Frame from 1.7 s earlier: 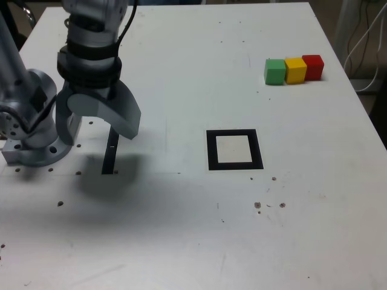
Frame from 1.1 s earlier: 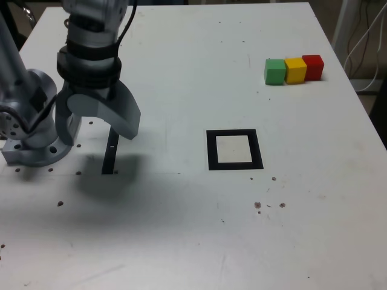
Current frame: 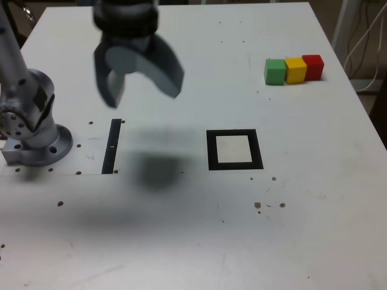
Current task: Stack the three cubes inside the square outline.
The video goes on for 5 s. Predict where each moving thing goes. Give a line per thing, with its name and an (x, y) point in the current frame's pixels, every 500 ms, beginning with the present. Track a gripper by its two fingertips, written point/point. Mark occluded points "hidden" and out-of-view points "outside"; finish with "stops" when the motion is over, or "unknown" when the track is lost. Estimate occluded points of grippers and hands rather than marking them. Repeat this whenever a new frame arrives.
gripper: (175, 114)/(116, 102) (222, 93)/(165, 76) (266, 75)/(213, 55) (295, 55)/(249, 31) (313, 50)/(278, 19) (327, 52)/(305, 14) (330, 66)/(310, 31) (336, 71)/(313, 40) (333, 84)/(310, 53) (332, 86)/(310, 56) (334, 85)/(315, 61)

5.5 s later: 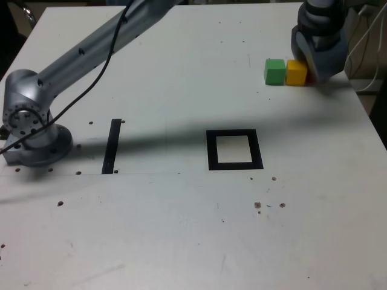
red cube: (315, 69) (315, 69) (319, 65) (320, 50) (270, 73) (243, 89) (234, 111) (233, 133) (231, 139) stops
gripper: (329, 81)/(317, 67) (326, 78)/(317, 68) (338, 71)/(329, 61) (335, 57)/(324, 47) (284, 79)/(269, 70) (250, 97)/(232, 91) (245, 117)/(227, 115) (240, 135)/(223, 133) (244, 142)/(217, 139) (264, 143)/(216, 137) (277, 114)/(223, 106)

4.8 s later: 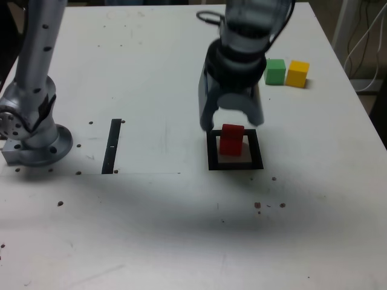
gripper: (261, 126)/(210, 120) (285, 91)/(233, 77) (292, 58)/(250, 31) (300, 47)/(273, 14) (292, 69)/(283, 33) (292, 86)/(291, 51) (297, 93)/(295, 57) (299, 97)/(298, 66) (306, 100)/(307, 78) (309, 99)/(308, 85) (309, 98)/(306, 85)

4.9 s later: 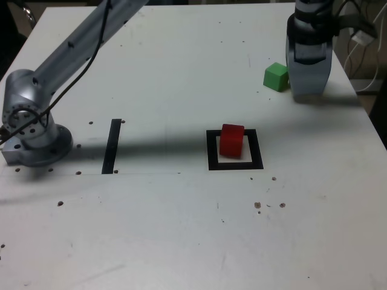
yellow cube: hidden hidden hidden (245, 90) (228, 102) (226, 115) (229, 122) (230, 124) stops
gripper: (308, 99)/(307, 86) (327, 74)/(322, 61) (285, 91)/(274, 79) (259, 101)/(241, 90) (242, 115)/(220, 108) (240, 127)/(218, 123) (244, 135)/(219, 130) (262, 136)/(217, 128) (256, 111)/(203, 101) (258, 74)/(210, 57) (271, 77)/(237, 48)

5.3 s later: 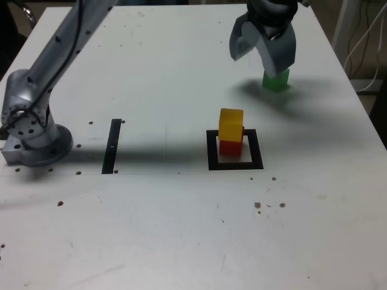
green cube: (276, 77) (276, 76) (274, 73) (272, 71) (257, 67) (240, 63) (231, 74) (224, 88) (221, 93) (223, 100) (228, 103)
gripper: (277, 86)/(246, 56) (281, 90)/(254, 64) (277, 93)/(258, 75) (267, 80)/(261, 75) (271, 57)/(268, 56) (234, 63)/(230, 61) (227, 85)/(222, 83) (218, 98)/(214, 96) (211, 103)/(206, 102) (220, 109)/(213, 107) (223, 113)/(216, 111)

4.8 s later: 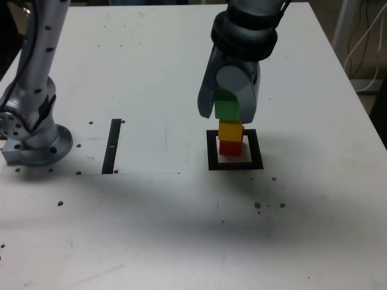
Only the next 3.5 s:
gripper: (222, 113)/(215, 111) (237, 117)/(218, 111) (238, 120)/(217, 114) (255, 129)/(212, 115) (272, 128)/(217, 110) (252, 107)/(194, 90) (176, 92)/(117, 77) (137, 132)/(83, 118)

